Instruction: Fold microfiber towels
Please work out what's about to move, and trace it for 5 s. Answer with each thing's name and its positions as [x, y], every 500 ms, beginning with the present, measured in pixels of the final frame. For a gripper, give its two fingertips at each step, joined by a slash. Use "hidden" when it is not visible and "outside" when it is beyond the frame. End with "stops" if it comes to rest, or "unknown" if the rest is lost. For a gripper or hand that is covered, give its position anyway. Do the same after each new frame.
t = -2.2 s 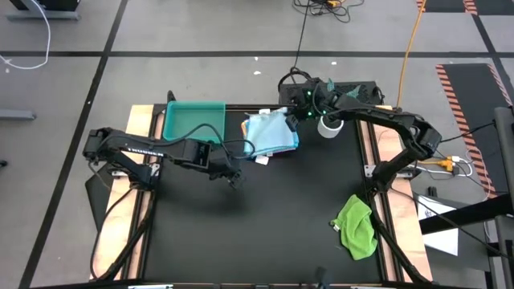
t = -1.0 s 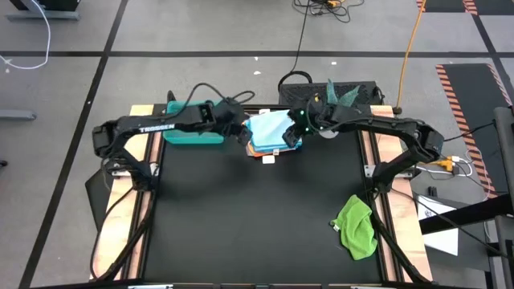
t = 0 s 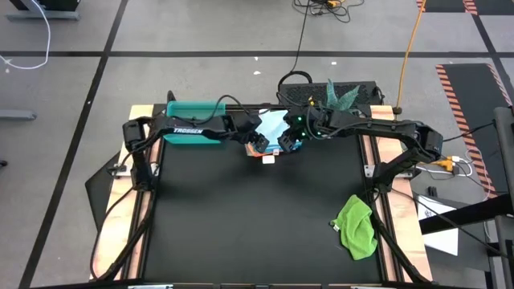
light blue folded towel: [272, 131] [270, 133] [265, 136] [264, 136] [264, 136] [263, 136] [263, 136] [263, 136] [257, 136] stops
robot's left gripper: [258, 134]/[265, 140] [244, 151]/[251, 157] [245, 133]/[253, 140] [237, 123]/[246, 129] [241, 128]/[249, 133] [238, 122]/[247, 126] [240, 125]/[248, 129] [240, 127]/[241, 128] [241, 127]/[244, 129] [233, 126]/[236, 129] [232, 127]/[236, 129]
robot's right gripper: [278, 139]/[283, 133] [278, 140]/[283, 135] [274, 141]/[279, 135] [274, 143]/[278, 139] [276, 140]/[276, 140] [276, 140]/[276, 140] [276, 140]/[276, 140] [277, 139]/[277, 139] [279, 138]/[279, 138] [278, 140]/[278, 140] [277, 142]/[277, 142]

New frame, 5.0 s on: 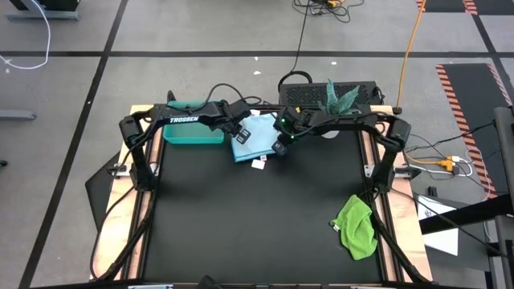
light blue folded towel: [257, 136] [255, 137] [267, 143] [269, 143] [269, 143] [269, 143] [268, 143] [269, 143] [268, 140] [267, 136] [267, 136]
robot's left gripper: [232, 127]/[236, 129] [229, 121]/[232, 124] [234, 115]/[238, 117] [246, 123]/[249, 127] [256, 133]/[259, 136] [255, 137]/[255, 138] [256, 133]/[256, 133] [261, 151]/[261, 151] [258, 152]/[258, 152] [259, 148]/[260, 149] [259, 135]/[260, 135]
robot's right gripper: [277, 142]/[277, 142] [277, 147]/[277, 147] [293, 146]/[293, 146] [309, 159]/[309, 159] [304, 169]/[304, 169] [302, 167]/[302, 167] [302, 167]/[302, 167] [302, 165]/[302, 165] [302, 165]/[302, 165] [306, 173]/[306, 173] [331, 213]/[331, 213]

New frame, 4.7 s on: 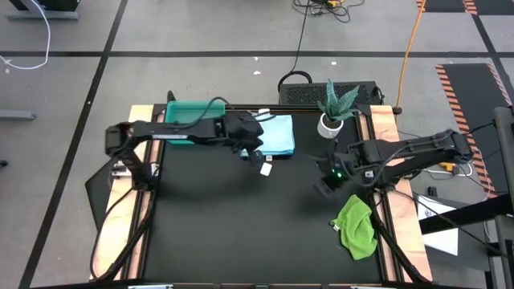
green microfiber towel: [356, 227] [356, 227] [356, 227] [356, 227] [355, 227] [352, 229] [351, 229] [341, 228] [308, 212] [282, 189] [282, 188]
robot's right gripper: [320, 190]/[320, 190] [333, 223]/[333, 223] [343, 228]/[344, 227] [346, 229]/[350, 224] [336, 227]/[340, 223] [329, 229]/[333, 225] [327, 226]/[330, 221] [326, 224]/[327, 223] [297, 194]/[297, 194] [306, 169]/[306, 169] [302, 172]/[302, 172]

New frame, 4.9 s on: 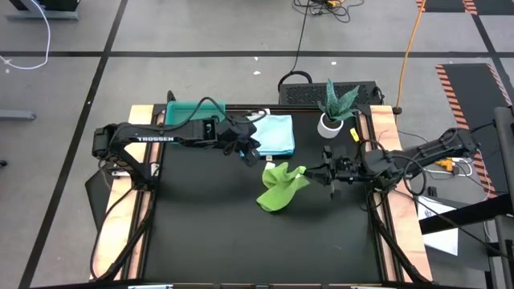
green microfiber towel: [282, 186] [284, 193] [290, 197] [289, 194] [288, 192] [279, 196] [270, 203] stops
robot's left gripper: [259, 144]/[260, 145] [265, 154]/[266, 155] [272, 156]/[273, 157] [275, 159]/[276, 166] [271, 160]/[271, 167] [267, 160]/[268, 167] [255, 162]/[257, 169] [258, 175]/[259, 182] [259, 172]/[259, 179] [261, 172]/[261, 178] [258, 175]/[258, 180]
robot's right gripper: [302, 171]/[302, 171] [306, 190]/[306, 190] [318, 213]/[318, 213] [302, 222]/[302, 222] [290, 194]/[290, 194] [280, 195]/[280, 195] [270, 200]/[270, 200] [277, 193]/[277, 193] stops

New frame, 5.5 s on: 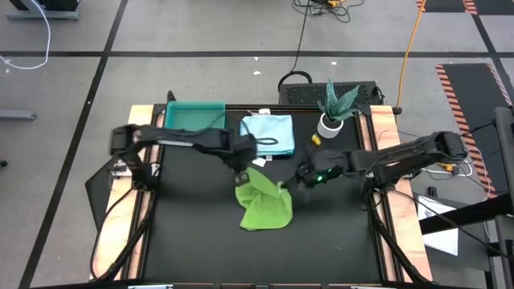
green microfiber towel: [264, 201] [264, 167] [262, 160] [262, 146] [266, 144] [266, 142] [267, 167] [271, 184] [272, 192] stops
robot's left gripper: [246, 171]/[246, 171] [227, 147]/[227, 147] [217, 138]/[217, 138] [214, 131]/[214, 131] [216, 130]/[216, 130] [213, 128]/[213, 128] [210, 164]/[210, 164] [216, 200]/[216, 200] [219, 207]/[222, 212] [223, 190]/[229, 196] [223, 188]/[230, 194]
robot's right gripper: [281, 187]/[281, 187] [309, 150]/[309, 150] [317, 152]/[317, 152] [322, 141]/[322, 141] [326, 124]/[326, 124] [323, 127]/[323, 127] [324, 158]/[324, 158] [321, 194]/[321, 194] [325, 209]/[325, 207] [321, 206]/[322, 203] [321, 212]/[322, 209]

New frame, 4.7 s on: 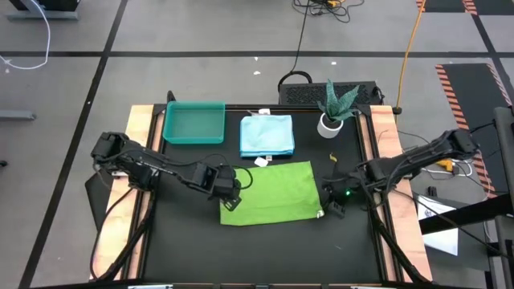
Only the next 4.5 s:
robot's left gripper: [223, 188]/[230, 194] [224, 188]/[230, 194] [226, 189]/[232, 194] [226, 189]/[232, 194] [226, 188]/[232, 194] [226, 188]/[232, 194] [227, 188]/[232, 194] [227, 186]/[233, 192] [228, 210]/[232, 217] [229, 208]/[234, 214]
robot's right gripper: [323, 210]/[323, 207] [320, 213]/[320, 209] [317, 208]/[317, 205] [319, 215]/[319, 215] [326, 230]/[326, 230] [323, 231]/[323, 229] [330, 240]/[329, 236] [323, 239]/[321, 234] [306, 212]/[306, 208] [305, 208]/[304, 203]

